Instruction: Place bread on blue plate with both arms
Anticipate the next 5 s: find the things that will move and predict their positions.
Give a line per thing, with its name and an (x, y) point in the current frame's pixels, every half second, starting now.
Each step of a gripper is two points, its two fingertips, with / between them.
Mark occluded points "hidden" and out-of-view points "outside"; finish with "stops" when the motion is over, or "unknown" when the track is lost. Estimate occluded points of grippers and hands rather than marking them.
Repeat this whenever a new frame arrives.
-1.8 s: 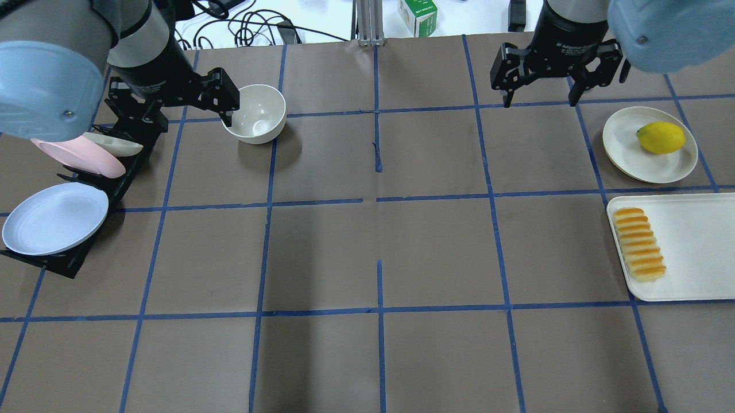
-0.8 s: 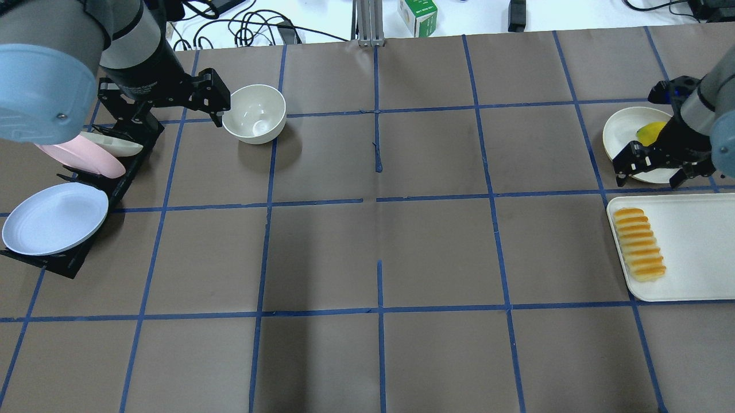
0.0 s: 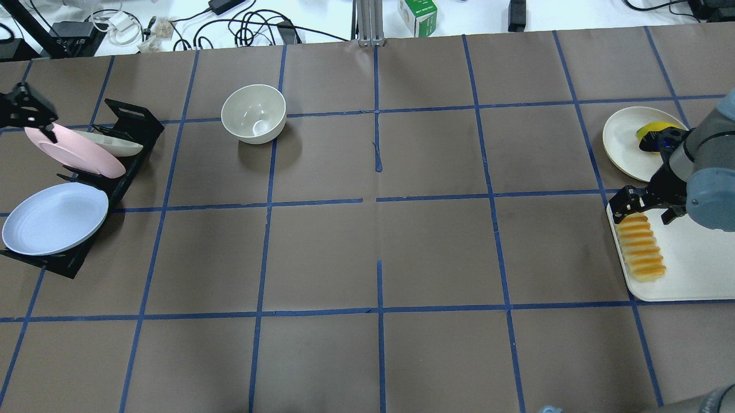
blue plate: (55, 218) (55, 218) (55, 218) (55, 218) (55, 218) (50, 217) (46, 216) (47, 213) (46, 210) (45, 209) (60, 202)
ridged golden bread: (639, 243) (639, 243) (639, 243) (642, 242) (645, 241) (647, 240) (649, 239) (650, 237) (654, 232) (663, 222) (670, 209)
robot's left gripper: outside/(55, 139) outside outside outside outside/(6, 233) outside/(11, 235) outside/(10, 238) (3, 240)/(6, 238) (4, 232)/(4, 232) outside outside
robot's right gripper: (616, 218)/(662, 220) (626, 232)/(668, 234) (622, 236)/(657, 239) (629, 238)/(644, 239) (639, 235)/(643, 236) (641, 233)/(645, 234) (641, 233)/(645, 233) (644, 230)/(648, 231) (647, 226)/(651, 226) (657, 215)/(661, 215) (662, 201)/(666, 202)

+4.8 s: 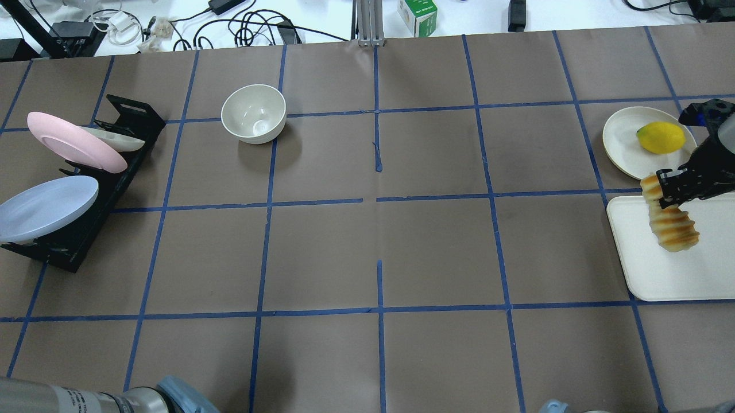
blue plate: (44, 209) (86, 191) (132, 175) (220, 175) (309, 175) (368, 176) (370, 182) stops
ridged golden bread: (670, 213) (670, 203) (669, 193) (657, 182) (645, 170) (621, 160) (572, 152) (499, 159) (415, 171) (376, 187) (370, 182)
robot's left gripper: outside (11, 239)/(11, 239) (89, 199)/(89, 199) (220, 152)/(220, 152) (310, 175)/(310, 175) (334, 199)/(334, 199) (324, 189)/(338, 173) (281, 154)/(320, 130) (230, 133)/(279, 116) (213, 121)/(267, 104) (206, 117)/(262, 104)
robot's right gripper: (663, 205)/(668, 205) (662, 195)/(666, 195) (662, 186)/(667, 186) (656, 183)/(660, 183) (647, 169)/(652, 169) (615, 150)/(620, 151) (568, 144)/(572, 144) (492, 141)/(496, 142) (408, 150)/(412, 151) (374, 171)/(378, 172) (359, 156)/(390, 164)

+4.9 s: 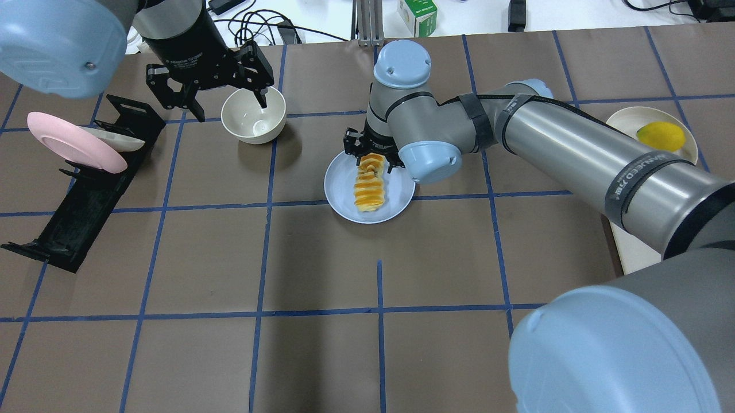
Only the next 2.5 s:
robot's right gripper: (361, 161)/(388, 168) (392, 107)/(435, 116) (488, 87)/(545, 91) (496, 101)/(554, 105) stops

